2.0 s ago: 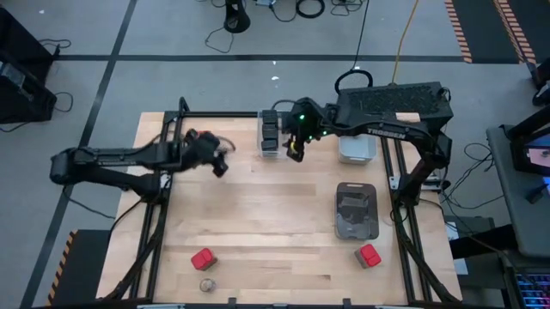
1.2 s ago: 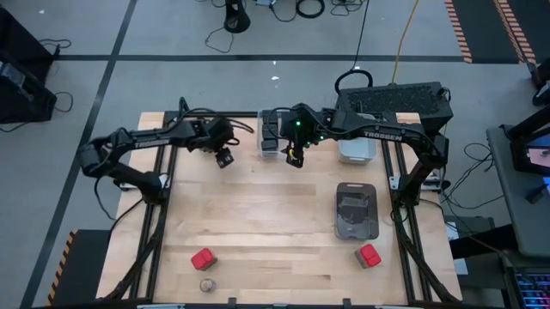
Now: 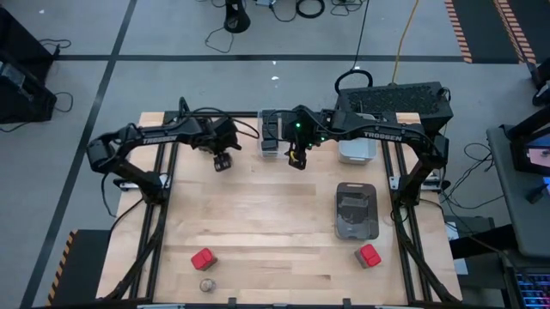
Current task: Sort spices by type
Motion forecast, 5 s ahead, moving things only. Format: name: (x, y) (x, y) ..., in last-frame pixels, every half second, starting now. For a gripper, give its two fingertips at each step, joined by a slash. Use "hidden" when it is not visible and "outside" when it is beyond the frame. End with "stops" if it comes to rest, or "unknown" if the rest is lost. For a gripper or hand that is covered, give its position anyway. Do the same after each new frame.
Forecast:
robot's left gripper: (223, 145)/(226, 157) (228, 145)/(231, 157) (229, 150)/(232, 161) (231, 154)/(233, 165) (233, 160)/(235, 169) (255, 177)/(256, 187) (275, 198)/(274, 209) (280, 202)/(278, 213) (277, 198)/(276, 212) (271, 190)/(269, 206) (237, 175)/(239, 191)
robot's right gripper: (285, 154)/(288, 142) (285, 155)/(288, 143) (286, 157)/(289, 146) (286, 159)/(289, 147) (286, 159)/(289, 147) (291, 163)/(294, 152) (290, 166)/(292, 154) stops

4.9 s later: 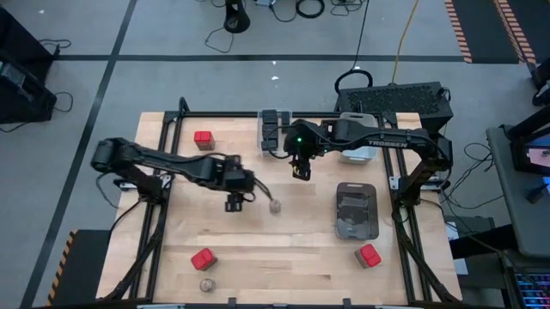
robot's right gripper: (290, 163)/(291, 150) (277, 193)/(275, 180) (273, 208)/(270, 195) (273, 209)/(270, 196) (274, 211)/(273, 200) (274, 210)/(273, 201) (276, 204)/(275, 196) (311, 157)/(313, 148) (343, 139)/(349, 133) (344, 139)/(350, 135) (341, 143)/(347, 138)

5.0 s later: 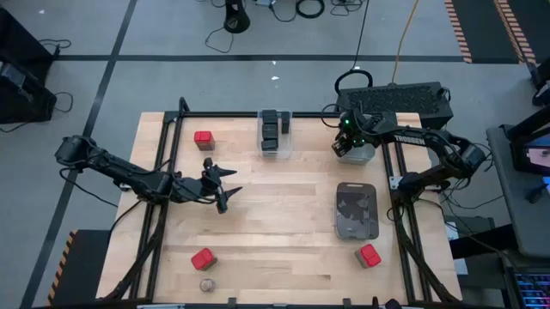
robot's left gripper: (238, 172)/(243, 187) (238, 172)/(243, 187) (238, 172)/(243, 187) (245, 188)/(245, 205) (234, 235)/(227, 254) (218, 270)/(219, 289) (214, 280)/(211, 300) (211, 275)/(207, 294) (212, 274)/(208, 292) (219, 267)/(215, 279) (257, 221)/(253, 231)
robot's right gripper: (341, 143)/(347, 138) (341, 143)/(348, 137) (342, 137)/(351, 131) (313, 161)/(317, 151) (292, 208)/(289, 195) (286, 211)/(284, 198) (285, 216)/(283, 203) (286, 217)/(283, 203) (286, 217)/(283, 203) (286, 217)/(283, 204) (291, 218)/(288, 205)

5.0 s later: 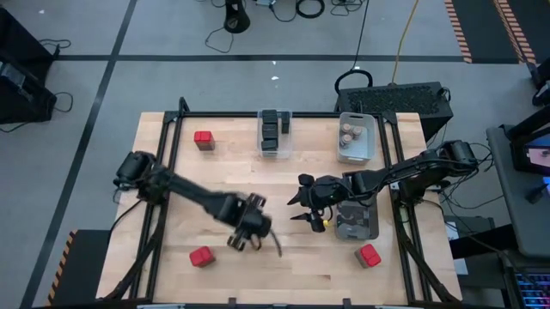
robot's left gripper: (257, 221)/(253, 231) (274, 192)/(271, 202) (273, 194)/(272, 205) (270, 187)/(268, 203) (246, 170)/(247, 189) (239, 175)/(241, 193) stops
robot's right gripper: (291, 218)/(288, 205) (296, 206)/(296, 193) (297, 204)/(297, 192) (297, 204)/(297, 192) (290, 197)/(292, 185) (283, 198)/(283, 186) (275, 208)/(275, 196) (278, 206)/(278, 194) (278, 205)/(278, 194) (281, 203)/(281, 195) (298, 172)/(300, 164)

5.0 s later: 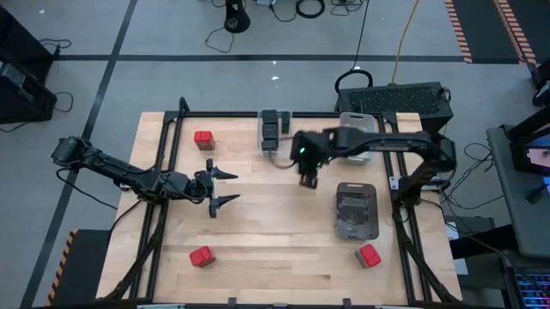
robot's right gripper: (298, 172)/(300, 164) (331, 141)/(334, 134) (347, 130)/(352, 124) (351, 140)/(357, 135) (350, 142)/(356, 138) (348, 141)/(354, 137) (349, 144)/(355, 138) (349, 144)/(356, 139) (350, 140)/(357, 134) (349, 136)/(357, 131) (355, 129)/(362, 124)

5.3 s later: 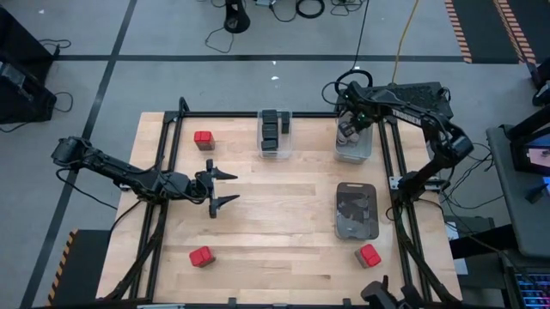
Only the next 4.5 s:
robot's left gripper: (239, 178)/(240, 196) (239, 178)/(240, 196) (239, 178)/(240, 196) (239, 178)/(240, 196) (239, 178)/(240, 196) (239, 180)/(240, 197) (237, 202)/(235, 220) (215, 237)/(215, 255) (202, 256)/(206, 274) (201, 251)/(205, 269)
robot's right gripper: (358, 126)/(359, 126) (364, 122)/(364, 122) (362, 125)/(362, 125) (366, 121)/(366, 121) (336, 134)/(336, 134) (312, 179)/(312, 179) (304, 216)/(304, 216) (299, 228)/(299, 228) (294, 228)/(294, 228) (294, 228)/(294, 228)

